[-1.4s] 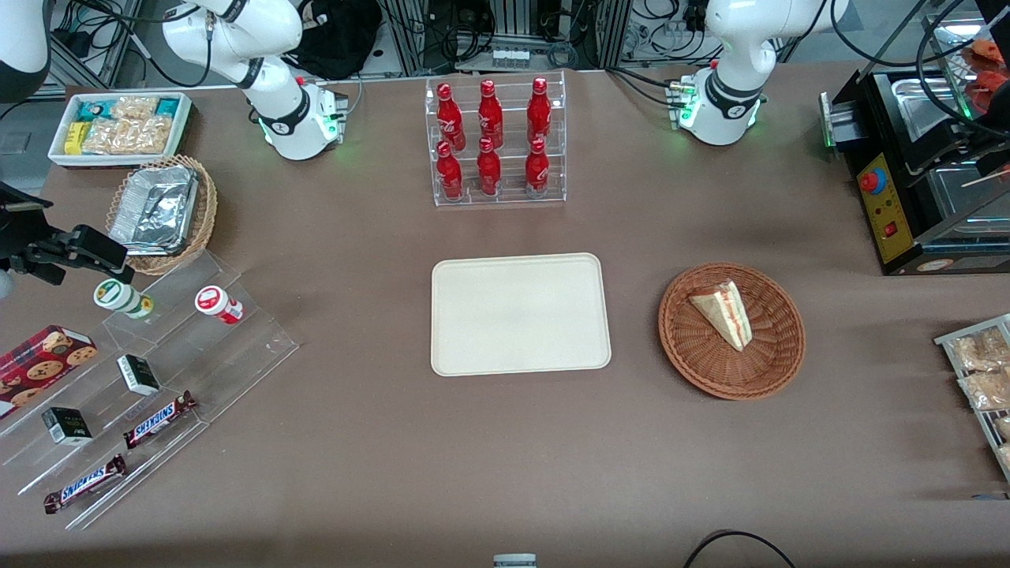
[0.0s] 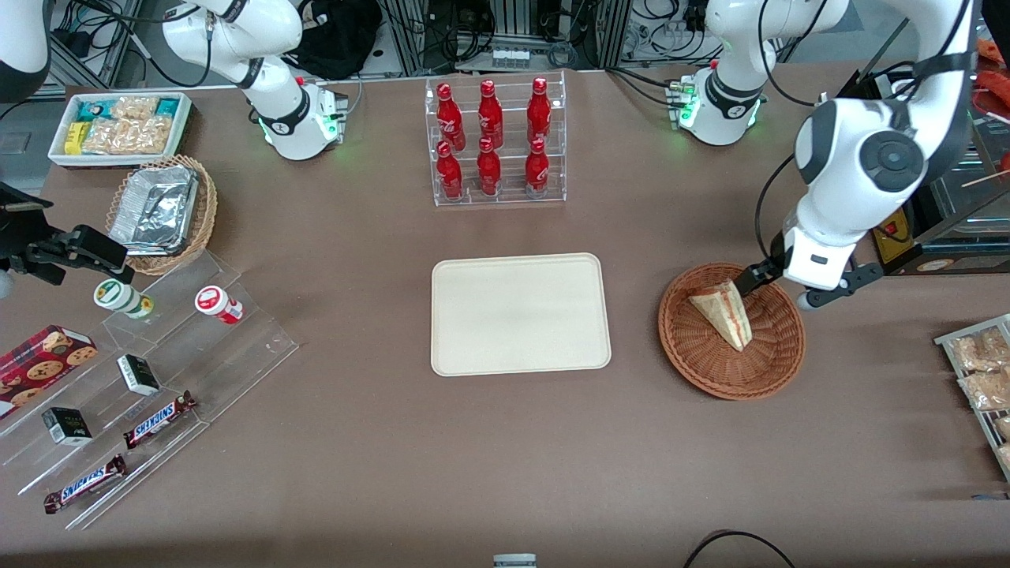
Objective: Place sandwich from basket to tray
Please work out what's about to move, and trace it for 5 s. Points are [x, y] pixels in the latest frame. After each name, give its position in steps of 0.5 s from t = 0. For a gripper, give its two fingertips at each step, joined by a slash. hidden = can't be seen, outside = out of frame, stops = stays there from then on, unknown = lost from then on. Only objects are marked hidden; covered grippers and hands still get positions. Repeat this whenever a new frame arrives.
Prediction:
triangular sandwich: [724, 312] [724, 312] [724, 312] [726, 311] [738, 305] [733, 288] [615, 292] [524, 311] [515, 314] stops
gripper: [744, 293]/[784, 273] [725, 303]/[756, 275] [710, 308]/[739, 281] [705, 317]/[732, 291] [718, 308]/[731, 298] [730, 273]/[738, 267] [602, 268]/[612, 265] [518, 292]/[525, 292] [511, 302]/[518, 302] [500, 303]/[527, 301] [511, 297]/[558, 283]

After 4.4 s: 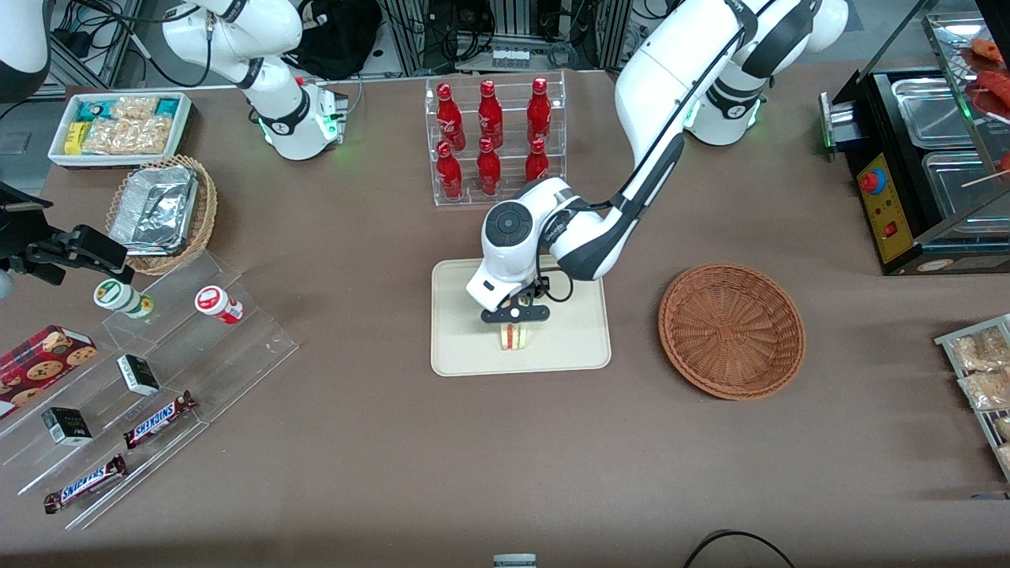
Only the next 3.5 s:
gripper: [506, 302]/[524, 301] [495, 299]/[540, 291] [608, 282]/[657, 254] [761, 245]/[815, 214] [834, 198]/[896, 177] [878, 190]/[945, 180] [879, 207]/[946, 198] [879, 217]/[946, 208]

